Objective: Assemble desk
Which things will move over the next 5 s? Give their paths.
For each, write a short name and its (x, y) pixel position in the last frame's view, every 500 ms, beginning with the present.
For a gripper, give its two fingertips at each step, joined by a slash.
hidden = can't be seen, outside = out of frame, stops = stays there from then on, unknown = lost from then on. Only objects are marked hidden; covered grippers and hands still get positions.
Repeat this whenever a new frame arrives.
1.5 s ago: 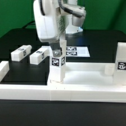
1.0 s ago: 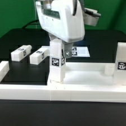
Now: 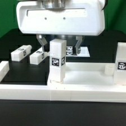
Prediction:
gripper: (48, 51)/(73, 53) (51, 52)/(67, 53) (52, 52)/(64, 53) (51, 52)/(61, 53) (52, 52)/(58, 54) (54, 51)/(56, 54) (60, 52)/(56, 55) (61, 51)/(55, 57) (56, 51)/(61, 57) (51, 51)/(67, 56) (47, 52)/(70, 54)

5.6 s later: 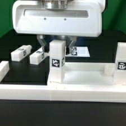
gripper: (49, 52)/(65, 53) (51, 52)/(63, 53) (51, 52)/(60, 53) (53, 51)/(59, 54) (56, 51)/(58, 55) (52, 50)/(62, 56) (47, 51)/(67, 56) (46, 52)/(72, 55) (43, 54)/(69, 53) (50, 54)/(62, 53) (50, 53)/(62, 54)

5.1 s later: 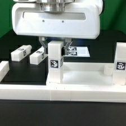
gripper: (50, 53)/(62, 54) (52, 53)/(61, 55) (56, 53)/(60, 56) (59, 53)/(60, 56) (54, 50)/(66, 57) (49, 51)/(69, 56) (46, 53)/(71, 56) (44, 55)/(71, 55) (47, 55)/(67, 54) (51, 55)/(63, 54) (50, 54)/(61, 55)

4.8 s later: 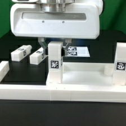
gripper: (50, 54)/(61, 55) (52, 54)/(61, 56) (56, 53)/(60, 56) (55, 52)/(62, 58) (50, 52)/(67, 58) (45, 53)/(69, 56) (45, 54)/(72, 55) (43, 56)/(69, 54) (51, 55)/(62, 55) stops

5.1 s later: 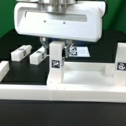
gripper: (51, 54)/(62, 56) (49, 53)/(63, 56) (49, 43)/(71, 47) (56, 41)/(77, 44) (57, 41)/(77, 44) (64, 43)/(82, 46) (69, 44)/(79, 49) (77, 46)/(80, 53) (77, 51)/(77, 58) (77, 59)/(77, 68) (75, 62)/(75, 72)

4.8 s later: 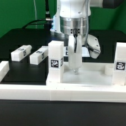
white desk leg: (56, 62) (56, 61) (56, 61) (55, 60) (57, 60) (67, 61) (79, 60) (92, 56) (100, 54) (102, 52) (104, 50)
white desk leg: (120, 64) (120, 64) (119, 62) (117, 60) (116, 57) (113, 53) (108, 48) (101, 43) (94, 41) (89, 40) (85, 39)
white desk top: (86, 77) (86, 77) (84, 75) (82, 73) (81, 71) (79, 69) (78, 66) (78, 65) (80, 64) (78, 64) (76, 64)
gripper: (75, 62)/(75, 71) (75, 65)/(76, 69) (75, 65)/(75, 66) (67, 62)/(67, 63) (66, 62)/(67, 63) (60, 62)/(61, 63) (55, 63)/(57, 63) (55, 63)/(57, 63) (56, 67)/(58, 67) (54, 67)/(56, 67) (61, 70)/(63, 70)

